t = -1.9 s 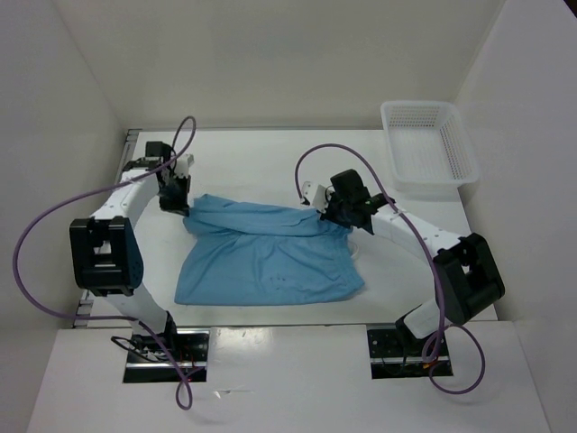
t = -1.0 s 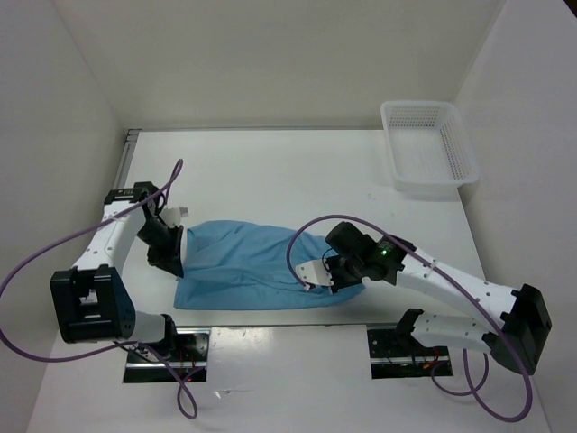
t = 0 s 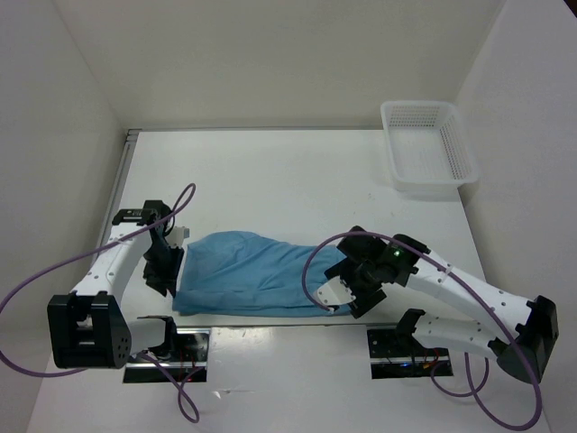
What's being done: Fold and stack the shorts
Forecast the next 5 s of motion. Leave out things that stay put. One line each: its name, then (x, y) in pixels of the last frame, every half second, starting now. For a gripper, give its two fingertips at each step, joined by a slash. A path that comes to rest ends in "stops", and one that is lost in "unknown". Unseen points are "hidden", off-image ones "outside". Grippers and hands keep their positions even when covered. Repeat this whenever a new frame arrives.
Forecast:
blue shorts: (265, 278) (265, 278) (265, 278) (270, 280) (271, 280) (271, 279) (262, 271) (261, 269) (263, 269) (258, 252) (256, 240)
robot's left gripper: (167, 294)/(174, 295) (168, 257)/(180, 258) (192, 257)/(202, 256) (191, 260)/(202, 260) (203, 250)/(213, 250) (206, 247)/(206, 247) (199, 232)/(199, 232) (198, 230)/(198, 230) (197, 230)/(197, 230) (192, 223)/(192, 223) (170, 214)/(176, 214)
robot's right gripper: (362, 299)/(345, 275) (338, 277)/(330, 252) (329, 240)/(337, 226) (342, 259)/(347, 247) (339, 257)/(340, 250) (331, 238)/(331, 238) (301, 213)/(307, 194) (316, 246)/(324, 221) (345, 279)/(346, 263) (333, 232)/(334, 226) (333, 226)/(337, 205)

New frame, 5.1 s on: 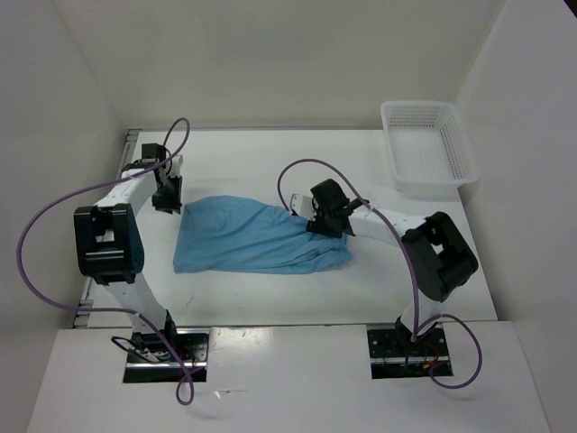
robot's left gripper: (174, 212)/(180, 212) (196, 225)/(202, 225) (195, 231)/(201, 230) (200, 230)/(201, 230) (194, 225)/(201, 224) (198, 224)/(199, 224) (187, 214)/(187, 214) (177, 210)/(178, 210) (178, 204)/(188, 205) (174, 222)/(191, 224) (174, 224)/(190, 225)
robot's right gripper: (333, 227)/(338, 206) (334, 227)/(338, 206) (335, 228)/(339, 207) (336, 228)/(339, 207) (336, 228)/(339, 207) (337, 228)/(339, 208) (338, 229)/(339, 208) (338, 229)/(340, 205) (322, 197)/(340, 173) (338, 232)/(363, 237) (334, 256)/(351, 266)

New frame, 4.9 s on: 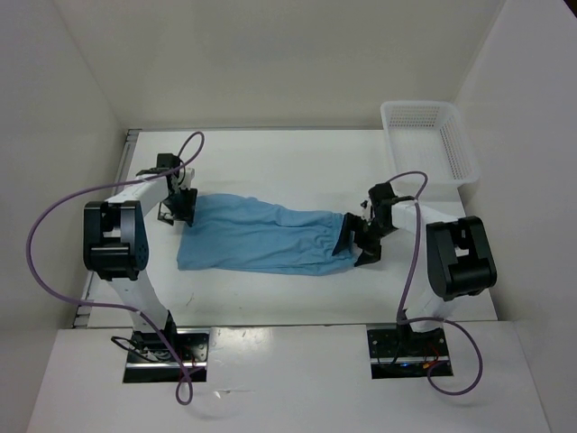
blue shorts: (259, 236) (261, 228) (285, 206) (301, 193) (293, 197) (275, 206) (269, 204) (268, 199) stops
robot's left gripper: (174, 224)/(190, 225) (179, 222)/(191, 223) (187, 186)/(201, 187) (209, 186)/(225, 189) (233, 194)/(244, 197) (238, 194)/(242, 195) (237, 192)/(242, 193) (184, 180)/(206, 183) (238, 181)/(256, 187) (246, 198)/(265, 206) (255, 209)/(256, 210)
robot's right gripper: (334, 253)/(354, 263) (340, 244)/(344, 246) (353, 197)/(358, 197) (367, 164)/(372, 162) (302, 187)/(305, 182) (276, 198)/(279, 193) (250, 201)/(257, 188) (246, 201)/(253, 186) (318, 202)/(330, 190) (307, 218)/(320, 209) (312, 218)/(324, 212)

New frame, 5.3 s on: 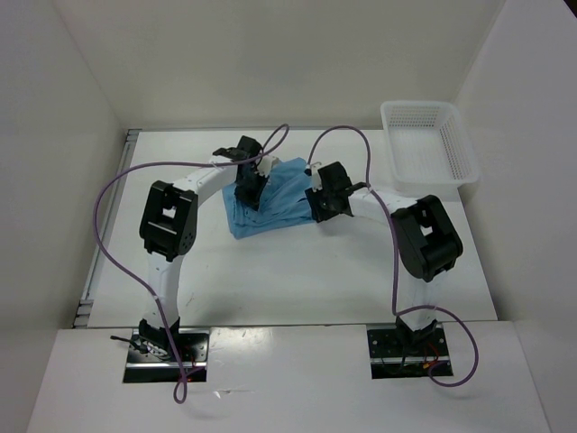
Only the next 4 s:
blue shorts: (268, 198) (256, 200) (249, 202) (245, 203) stops
robot's left gripper: (256, 208)/(256, 208) (239, 197)/(239, 197) (213, 210)/(227, 211) (209, 187)/(231, 189) (210, 195)/(218, 196) (204, 189)/(217, 191) (196, 183)/(220, 186) (116, 161)/(148, 157) (109, 200)/(138, 192)
robot's right gripper: (313, 218)/(320, 214) (306, 221)/(320, 213) (288, 226)/(301, 216) (279, 223)/(293, 212) (284, 229)/(284, 229) (284, 231)/(286, 230) (282, 225)/(299, 204) (365, 159)/(393, 153) (388, 166)/(420, 162)

